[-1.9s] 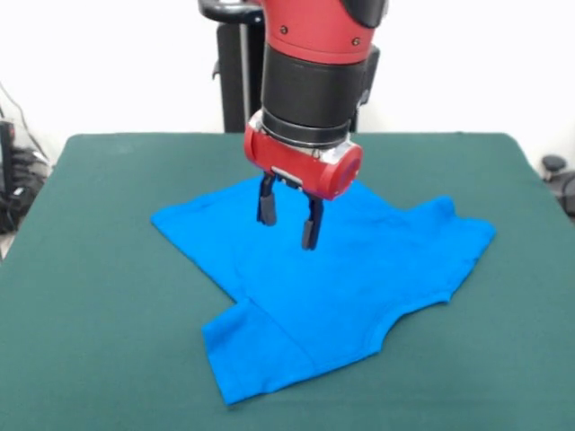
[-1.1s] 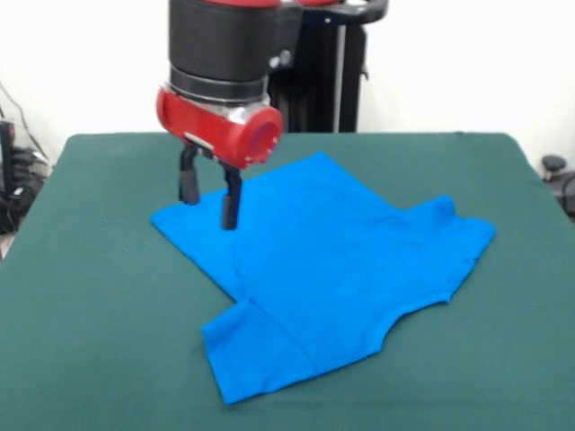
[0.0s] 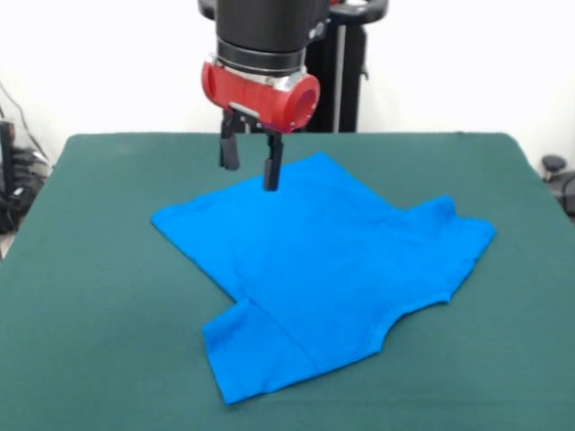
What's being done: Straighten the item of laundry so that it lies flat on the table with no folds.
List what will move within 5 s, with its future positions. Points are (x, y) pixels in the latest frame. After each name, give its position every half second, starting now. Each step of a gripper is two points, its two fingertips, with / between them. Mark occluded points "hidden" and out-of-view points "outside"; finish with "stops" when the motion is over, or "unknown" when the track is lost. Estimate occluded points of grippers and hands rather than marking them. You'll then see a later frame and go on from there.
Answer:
gripper: (269, 190)/(238, 175) (309, 191)/(276, 179) (350, 196)/(315, 185) (362, 196)/(326, 187) (390, 201)/(354, 192) (401, 208)/(366, 200) (413, 208)/(378, 199) (422, 210)/(388, 201) (427, 212)/(393, 203) (430, 212)/(396, 204) (428, 208)/(395, 200)

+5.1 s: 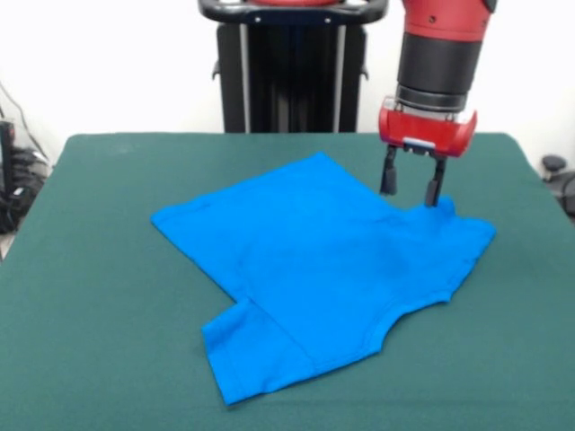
gripper: (428, 207)/(395, 199) (428, 199)/(396, 191) (416, 214)/(386, 206) (407, 222)/(378, 214) (404, 229)/(376, 220) (404, 231)/(376, 221) (404, 231)/(376, 222) (400, 232)/(372, 222) (394, 223)/(365, 212) (395, 215)/(365, 204) (404, 214)/(375, 204)

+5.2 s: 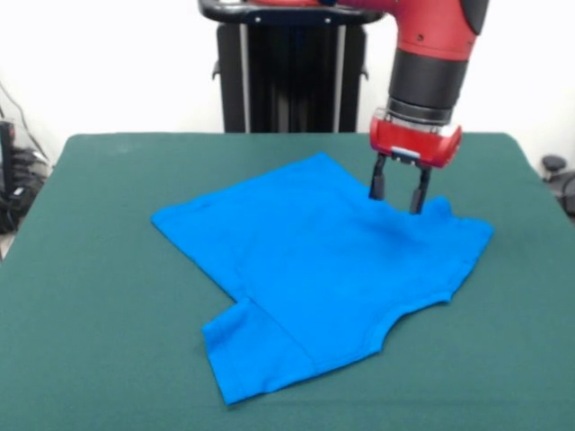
gripper: (413, 214)/(384, 204) (422, 214)/(392, 205) (421, 219)/(393, 209) (422, 226)/(395, 216) stops

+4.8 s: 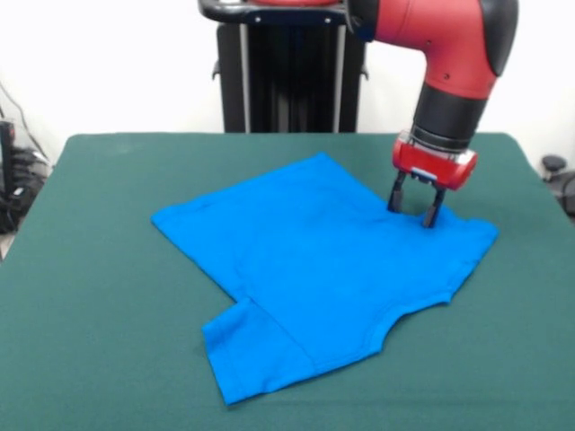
gripper: (425, 227)/(398, 215) (426, 228)/(400, 216) (428, 229)/(402, 217) (433, 229)/(407, 217) (455, 224)/(427, 213) (468, 215)/(439, 204) (468, 215)/(439, 204) (463, 220)/(435, 209) (461, 224)/(434, 213) (461, 225)/(434, 213) (466, 217)/(439, 206)

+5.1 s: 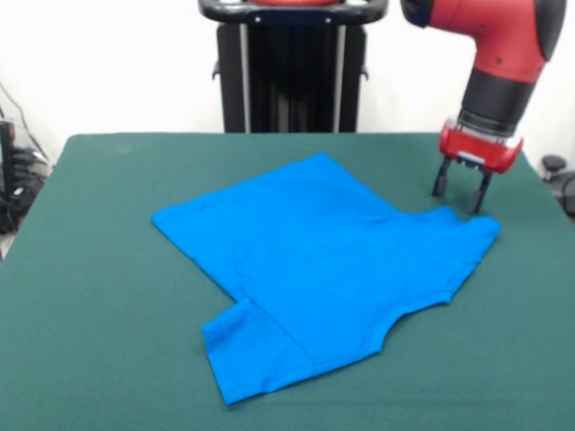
gripper: (468, 214)/(441, 204) (471, 186)/(444, 176) (462, 175)/(436, 164) (451, 167)/(425, 156) (466, 163)/(438, 151) (482, 197)/(451, 185) (481, 225)/(449, 211) (470, 232)/(439, 217) (460, 229)/(430, 214) (448, 236)/(419, 221) (441, 247)/(413, 232)

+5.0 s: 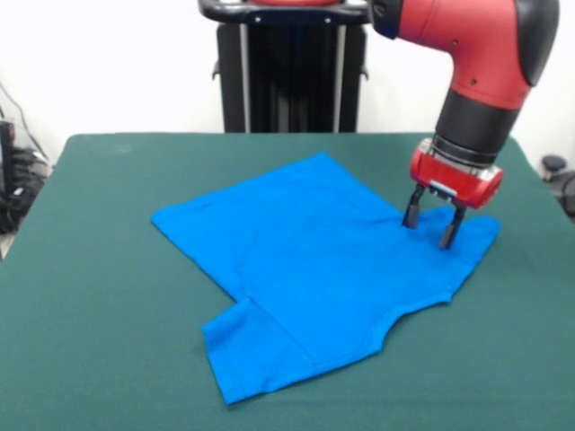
gripper: (441, 248)/(414, 233) (443, 255)/(416, 241) (443, 256)/(417, 241) (444, 256)/(417, 241) (454, 247)/(425, 233) (480, 224)/(448, 211) (471, 206)/(440, 193) (420, 206)/(392, 191) (417, 211)/(389, 195) (381, 225)/(354, 208) (335, 237)/(310, 219)

